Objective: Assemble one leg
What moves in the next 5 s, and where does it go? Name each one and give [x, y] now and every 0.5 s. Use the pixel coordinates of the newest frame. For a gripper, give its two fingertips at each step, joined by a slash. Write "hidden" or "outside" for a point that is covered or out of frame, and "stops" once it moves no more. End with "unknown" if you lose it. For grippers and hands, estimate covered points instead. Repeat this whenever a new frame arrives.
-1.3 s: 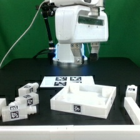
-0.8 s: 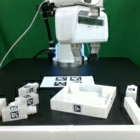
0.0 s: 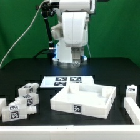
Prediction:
gripper: [77, 66]/[79, 63] [79, 70]/[82, 67] [85, 76]/[88, 72] [84, 80]/[89, 76] [82, 87]/[87, 82] [83, 90]/[88, 85] [83, 90]/[88, 85] [84, 89]/[89, 84] [88, 89]/[93, 84] [89, 93]/[94, 88] [89, 91]/[90, 90]

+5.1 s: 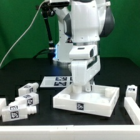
white square tabletop: [87, 99] [91, 102] [94, 105] [100, 109] [102, 113] stops
gripper: [89, 91]/[90, 90] [89, 93]/[89, 92] [89, 96]/[89, 96] [89, 98]/[89, 98] [90, 103]/[90, 102] [90, 104]/[90, 102] [96, 90]/[98, 83] [98, 88]/[105, 81] [101, 85]/[118, 81] [104, 85]/[125, 84] [110, 85]/[132, 86]

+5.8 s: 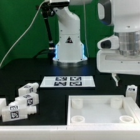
white table leg with tags: [131, 93] [131, 93] [131, 93] [131, 93] [131, 93] [131, 93] [133, 93] [133, 90] [132, 81] [131, 73] [128, 67]
gripper: [123, 87]/outside [123, 87]/outside [116, 86]/[139, 88] [113, 86]/[135, 89] [117, 85]/[138, 89] [125, 91]/outside [125, 94]/outside [130, 95]/[139, 96] [126, 74]/[135, 75] [131, 77]/outside [119, 64]/[130, 63]

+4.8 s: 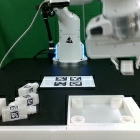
white table leg with tags: [127, 68] [129, 66] [139, 62] [139, 67] [125, 70] [124, 75] [114, 90] [123, 93] [130, 98] [130, 100] [129, 102]
gripper: [123, 69]/[134, 69] [125, 66]/[136, 65] [137, 61]/outside outside [119, 65]/[132, 63] [118, 72]/[131, 71] [108, 85]/[121, 84] [119, 89]/[131, 88] [125, 92]/[138, 92] [123, 94]/[136, 93] [124, 95]/[136, 94]

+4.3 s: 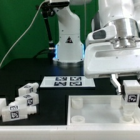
white table leg with tags: [131, 99] [130, 101] [129, 103] [128, 105] [126, 104] [126, 104] [126, 104] [126, 104] [126, 104] [125, 104] [124, 104]
gripper: [125, 94]/[137, 93] [123, 95]/[135, 94] [124, 97]/[136, 96] [122, 101]/[135, 100] [118, 103]/[138, 102] [110, 91]/[139, 89] [113, 85]/outside [109, 86]/[137, 83] [107, 91]/[136, 88] [108, 97]/[136, 95] [117, 96]/[129, 95]

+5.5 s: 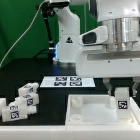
white table leg with tags: [123, 105] [123, 105] [124, 105] [126, 105] [126, 105] [126, 105] [126, 105] [126, 105] [126, 106] stops
gripper: [116, 96]/[129, 96] [118, 96]/[128, 98] [121, 95]/[127, 98] [116, 95]/[132, 100] [111, 96]/[136, 98] [112, 96]/outside [112, 98]/[139, 95] [118, 97]/[132, 96] [121, 97]/[134, 97] [121, 97]/[133, 99] [123, 96]/[131, 99]

